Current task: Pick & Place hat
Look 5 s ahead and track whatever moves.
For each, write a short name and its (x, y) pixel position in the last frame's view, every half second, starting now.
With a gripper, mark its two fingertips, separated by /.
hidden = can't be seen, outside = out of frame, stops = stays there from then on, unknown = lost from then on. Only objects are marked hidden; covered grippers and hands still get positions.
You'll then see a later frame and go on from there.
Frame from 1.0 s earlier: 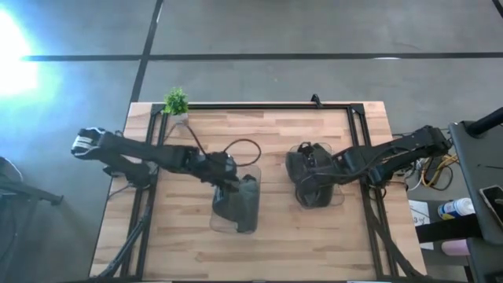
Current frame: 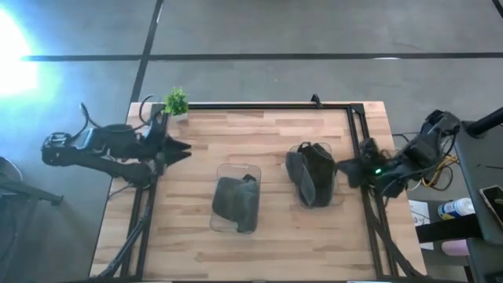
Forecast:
robot's left gripper: (193, 147)/(194, 153) (201, 154)/(197, 162) (193, 156)/(191, 163) (200, 161)/(199, 166) (200, 165)/(198, 172) (199, 165)/(197, 171) (200, 166)/(198, 172) (200, 166)/(198, 172) (200, 166)/(198, 172) (199, 169)/(196, 178) (199, 159)/(199, 168)
robot's right gripper: (335, 166)/(337, 164) (322, 160)/(321, 158) (319, 162)/(318, 159) (317, 160)/(317, 158) (317, 160)/(317, 158) (320, 158)/(319, 156) (320, 158)/(319, 156) (322, 175)/(321, 170) stops

